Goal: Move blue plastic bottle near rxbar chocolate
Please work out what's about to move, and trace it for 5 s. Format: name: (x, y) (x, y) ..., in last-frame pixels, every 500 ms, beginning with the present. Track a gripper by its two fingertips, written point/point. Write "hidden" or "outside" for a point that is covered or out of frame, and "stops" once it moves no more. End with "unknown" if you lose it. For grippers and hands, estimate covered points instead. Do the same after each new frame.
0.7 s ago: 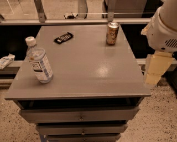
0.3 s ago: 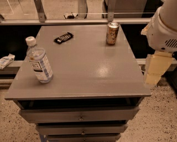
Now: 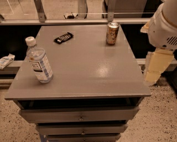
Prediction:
clear blue plastic bottle: (40, 62) (40, 62) (40, 62) (40, 62) (40, 62) (40, 62) (40, 62) (40, 61) (43, 51) (47, 43) (53, 36)
robot gripper: (148, 84)/(141, 31) (123, 77)/(120, 29) (92, 78)/(90, 34) (67, 81)/(67, 40) (54, 80)/(57, 44) (45, 77)/(54, 46) (37, 74)/(50, 48) (33, 66)/(41, 54) (38, 56)/(45, 47) (43, 48)/(49, 40) (48, 41)/(54, 33)

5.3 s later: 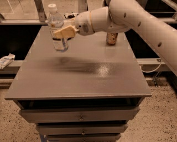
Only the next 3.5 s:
clear blue plastic bottle: (58, 29) (65, 22) (71, 21) (74, 24) (75, 25) stops
robot gripper: (54, 34)/(59, 27) (61, 27)/(67, 20) (67, 25)/(72, 19) (70, 27)/(75, 21) (71, 28)/(76, 22) (71, 31)/(78, 22) (71, 37)/(85, 20) (78, 41)/(94, 22)

